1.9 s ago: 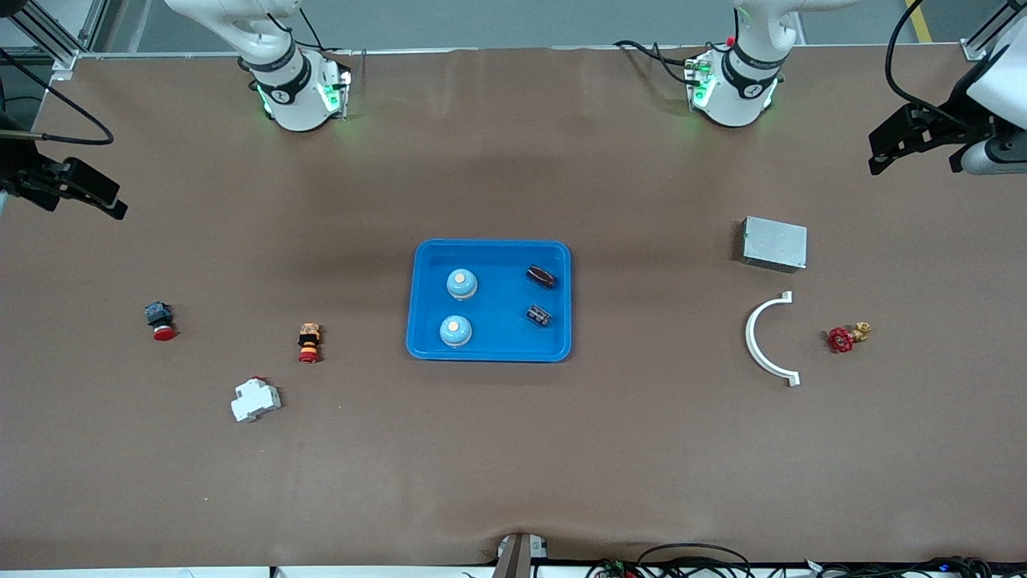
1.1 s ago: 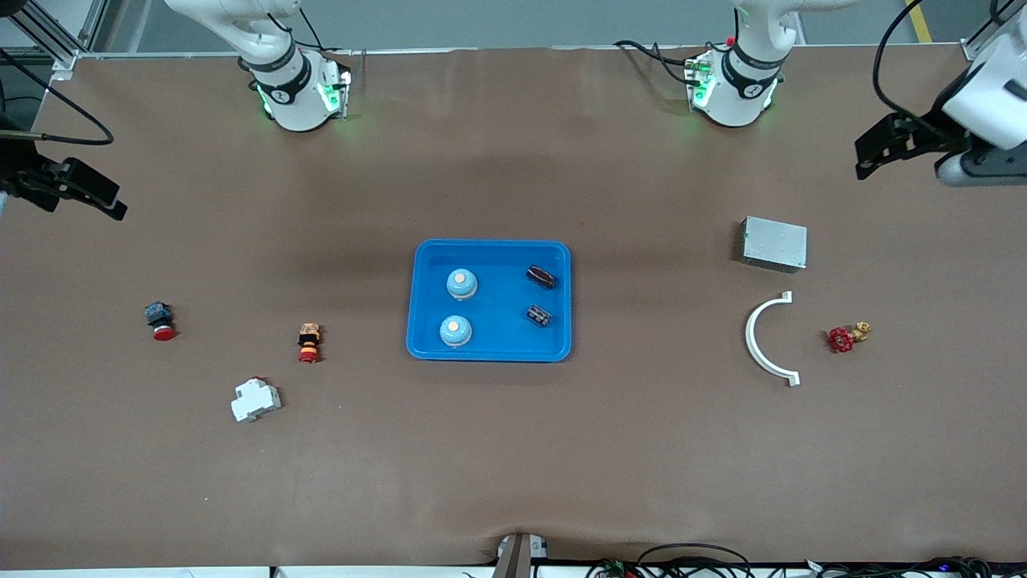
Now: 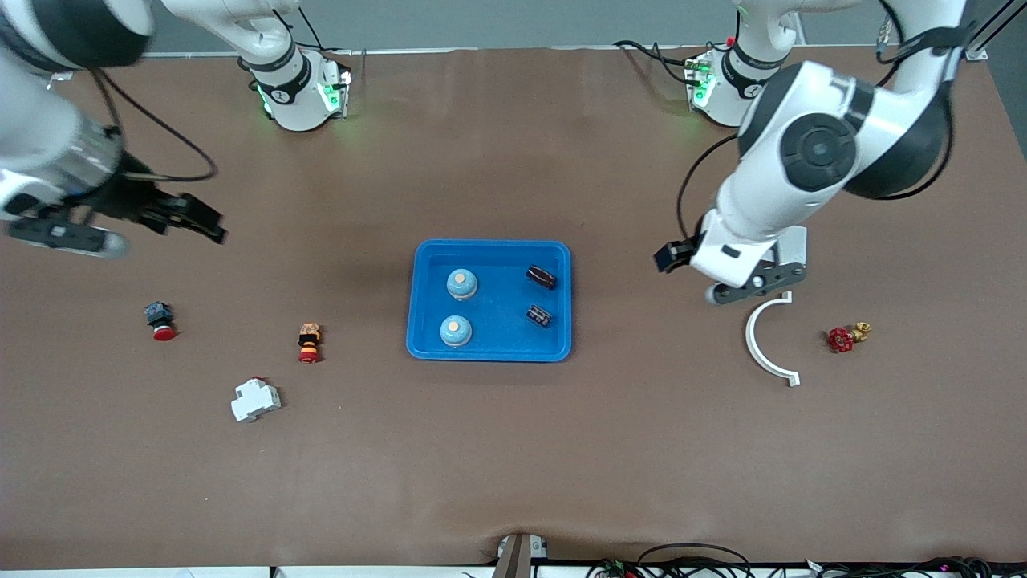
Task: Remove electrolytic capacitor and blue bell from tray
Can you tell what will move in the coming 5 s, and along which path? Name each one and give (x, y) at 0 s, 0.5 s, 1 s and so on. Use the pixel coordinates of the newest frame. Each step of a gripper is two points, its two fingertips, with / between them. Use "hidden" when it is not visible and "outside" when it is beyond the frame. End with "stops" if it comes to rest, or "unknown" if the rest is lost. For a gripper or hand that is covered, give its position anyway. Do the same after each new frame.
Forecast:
blue bell: (462, 284) (462, 284) (462, 284) (462, 284) (462, 284) (462, 284) (460, 286) (437, 291) (344, 301) (246, 314) (212, 318)
robot's left gripper: (671, 267)/(723, 252) (580, 284)/(612, 265) (536, 288)/(559, 268) (531, 287)/(549, 268) (536, 284)/(544, 275) (561, 301)/(570, 290) (663, 320)/(672, 309) (721, 312)/(731, 302) (713, 297)/(723, 288) (727, 301)/(737, 293) (723, 314)/(733, 306)
robot's right gripper: (163, 228)/(216, 236) (322, 243)/(367, 255) (406, 252)/(446, 268) (425, 257)/(462, 274) (439, 270)/(473, 287) (440, 273)/(474, 290) (451, 280)/(474, 292) (435, 278)/(461, 290) (322, 296)/(353, 302) (227, 318)/(258, 316) (182, 320)/(211, 316)

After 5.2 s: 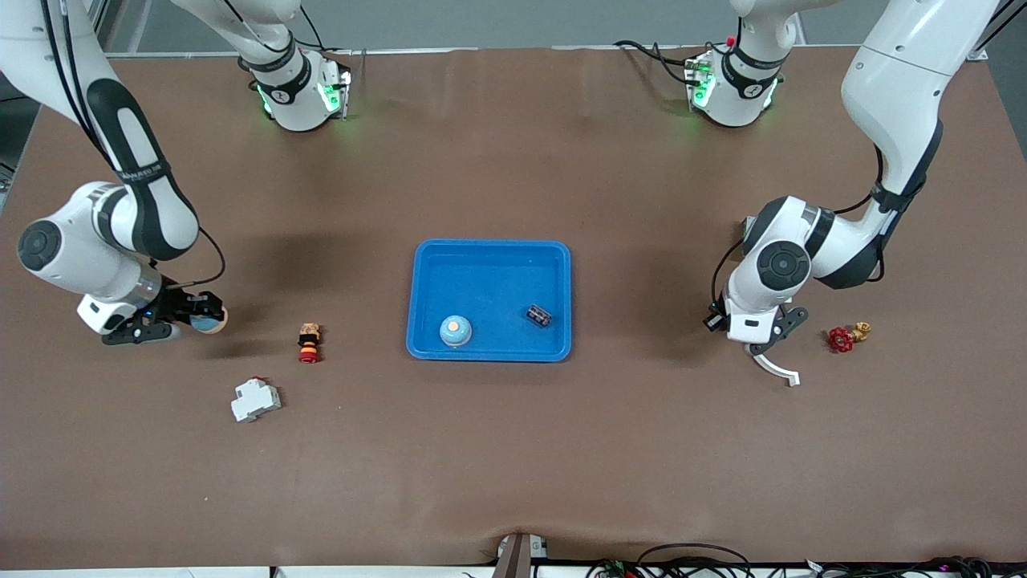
blue bell: (209, 318) (242, 324) (248, 327) stops
robot's left gripper: (719, 319)/(729, 311) (710, 337)/(733, 319) (623, 333)/(653, 303) (545, 318)/(568, 283) (527, 325)/(545, 292) (532, 323)/(540, 309) (549, 343)/(556, 329) (641, 359)/(651, 345) (749, 347)/(762, 337) (796, 326)/(811, 319) (800, 329)/(814, 323)
robot's right gripper: (194, 320)/(221, 317) (227, 324)/(252, 322) (236, 330)/(262, 328) (230, 329)/(267, 326) (231, 318)/(274, 319) (333, 298)/(378, 309) (392, 311)/(433, 327) (433, 323)/(470, 341) (440, 320)/(476, 338) stops

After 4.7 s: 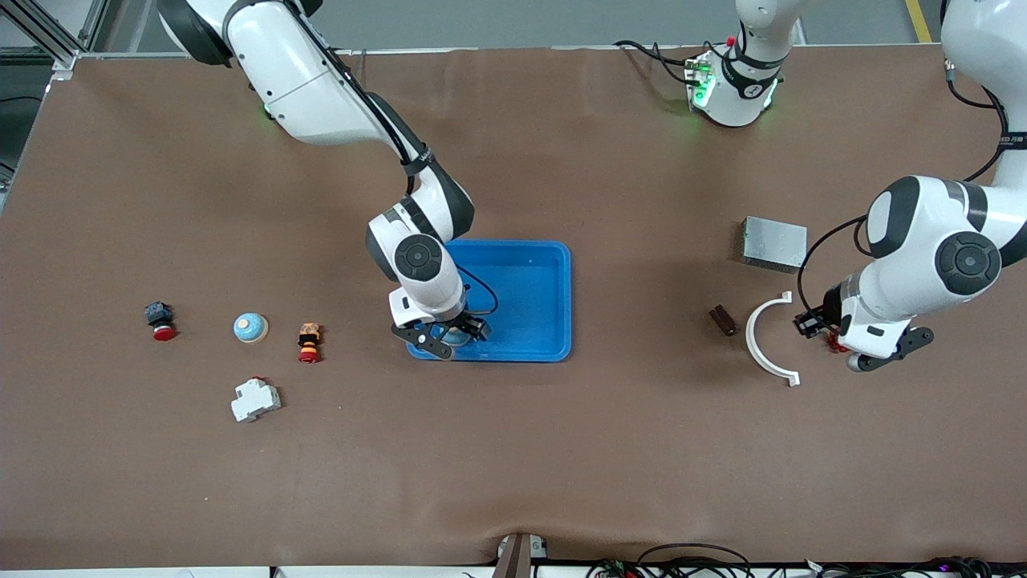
blue bell: (456, 331) (455, 333) (454, 335) (453, 337) (419, 340) (338, 355) (247, 372) (177, 387) (166, 394) stops
robot's left gripper: (800, 326)/(814, 319) (804, 334)/(818, 328) (795, 335)/(808, 329) (788, 343)/(820, 330) (814, 370)/(858, 356) (849, 376)/(898, 360) (882, 357)/(937, 336) (898, 314)/(958, 293) (914, 263)/(982, 249) (907, 209)/(979, 201) (900, 181)/(972, 176)
robot's right gripper: (442, 319)/(478, 337) (442, 321)/(478, 338) (440, 321)/(476, 338) (446, 329)/(471, 342) (417, 326)/(446, 338) (285, 351)/(319, 352) (178, 378)/(212, 370) (161, 395)/(192, 383) (152, 399)/(182, 387) stops

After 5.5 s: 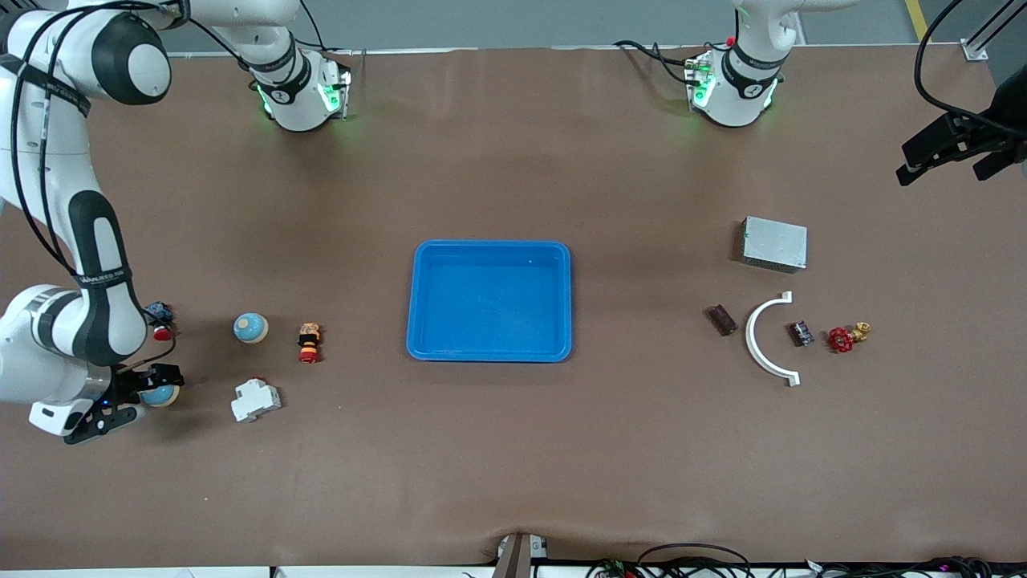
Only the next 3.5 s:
robot's left gripper: (902, 180)/(973, 175) (899, 180)/(970, 176) (892, 177)/(963, 174) (886, 164)/(956, 162) (866, 164)/(936, 164) (865, 163)/(935, 163) (866, 161)/(935, 160) (875, 158)/(946, 157)
robot's right gripper: (138, 397)/(179, 381) (130, 383)/(179, 378) (108, 336)/(161, 337) (87, 292)/(145, 296) (64, 263)/(125, 267) (86, 254)/(146, 255) (91, 245)/(152, 245) (85, 236)/(146, 236)

